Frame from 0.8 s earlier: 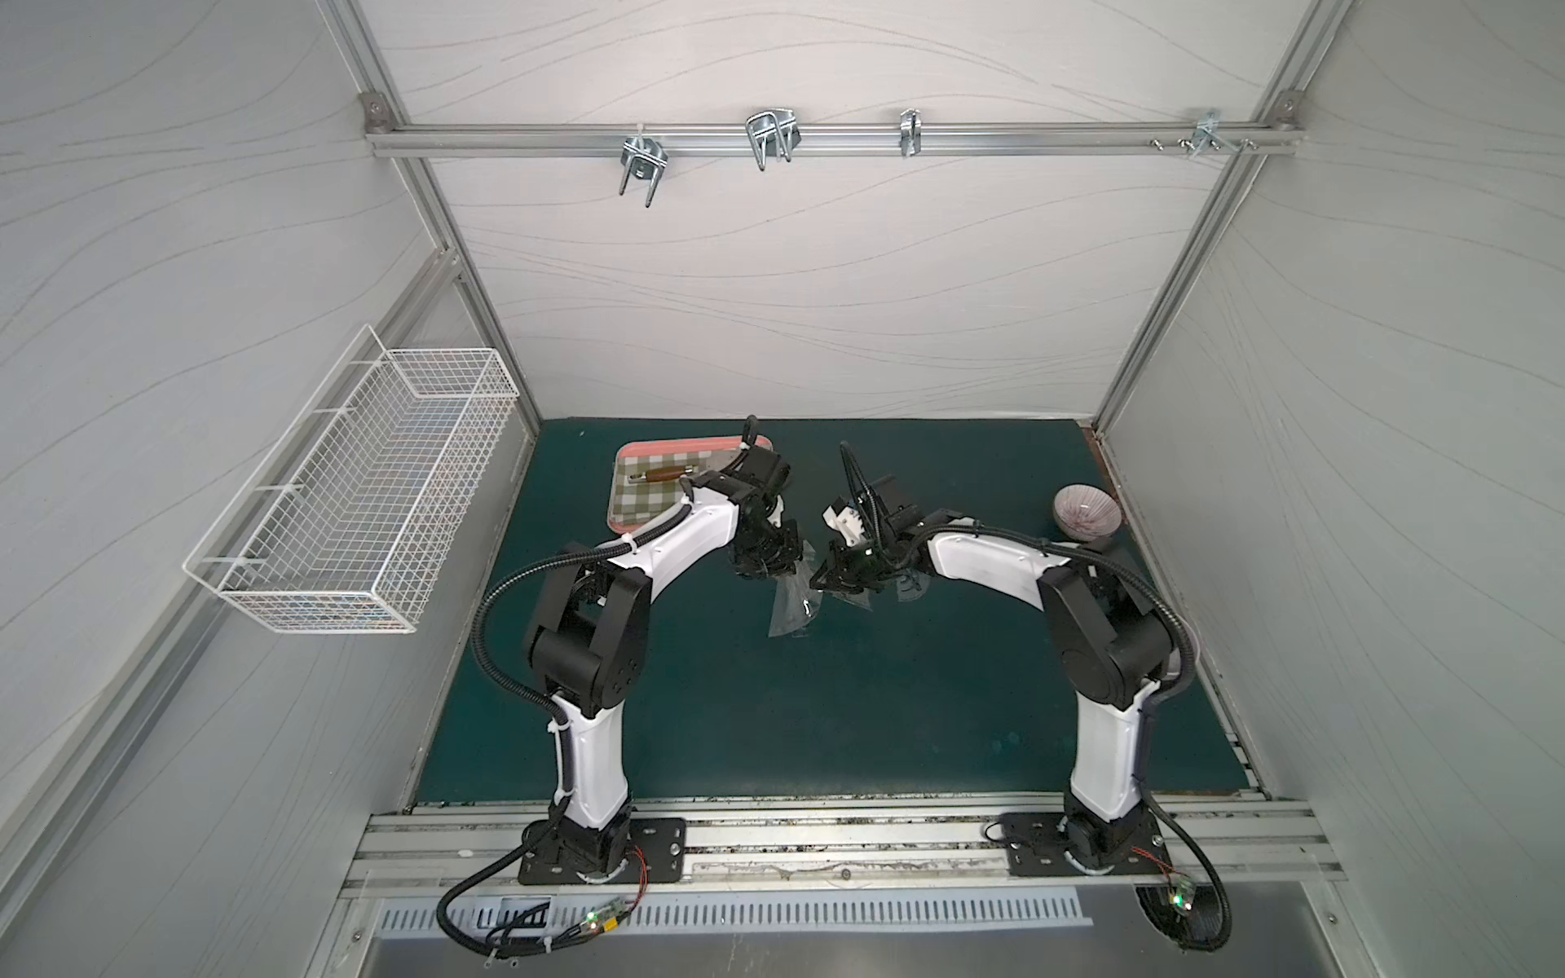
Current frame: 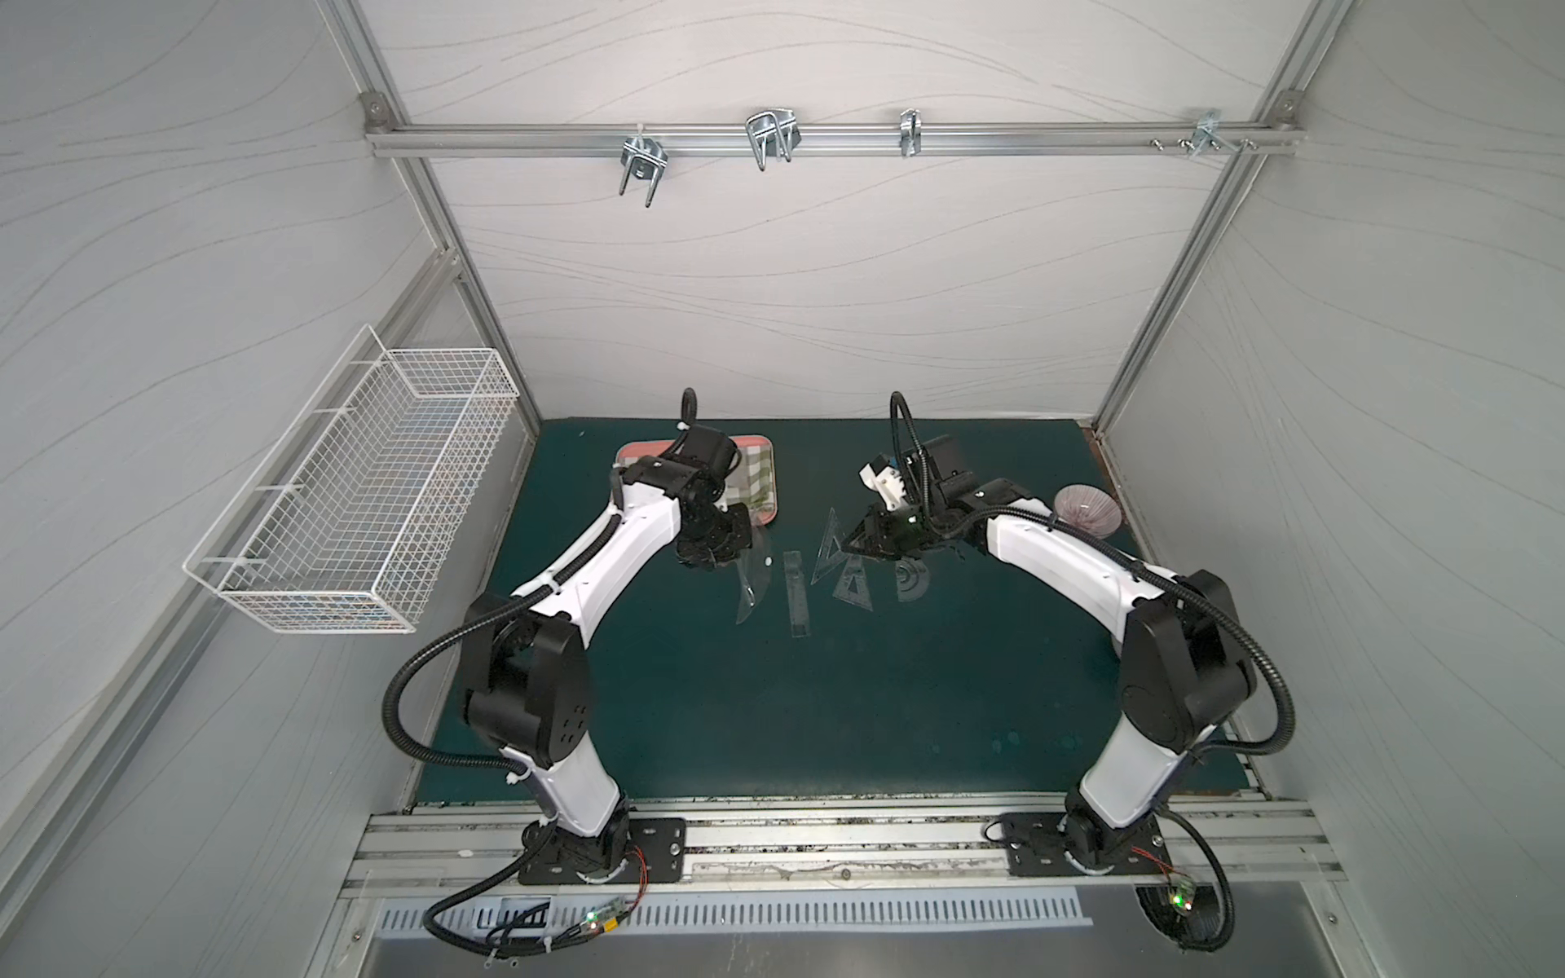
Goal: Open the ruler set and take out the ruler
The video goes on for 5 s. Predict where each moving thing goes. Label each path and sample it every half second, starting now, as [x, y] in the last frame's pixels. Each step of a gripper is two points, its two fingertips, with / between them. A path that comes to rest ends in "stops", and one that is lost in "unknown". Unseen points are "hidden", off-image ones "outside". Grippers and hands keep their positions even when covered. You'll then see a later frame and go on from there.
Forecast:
clear plastic pouch: [753, 572] [690, 601] [677, 616] [702, 599] [702, 590] [698, 611] [692, 631] stops
small clear triangle ruler: [829, 548] [775, 567] [753, 597] stops
robot's left gripper: [734, 554]/[734, 554] [674, 578]/[675, 578] [662, 599]/[663, 598] [686, 573]/[686, 573] [687, 595]/[688, 594] [684, 606]/[684, 605] [653, 638]/[663, 631] [622, 600]/[639, 591] [606, 547]/[651, 531] [595, 549]/[648, 537] [610, 567]/[660, 557]
robot's right gripper: [844, 548]/[844, 548] [787, 560]/[788, 560] [763, 592]/[763, 592] [758, 590]/[770, 593] [769, 592]/[781, 594] [775, 589]/[787, 590] [779, 585]/[791, 586] [789, 578]/[823, 579] [900, 530]/[942, 530] [996, 546]/[1049, 550] [1023, 554]/[1073, 563]

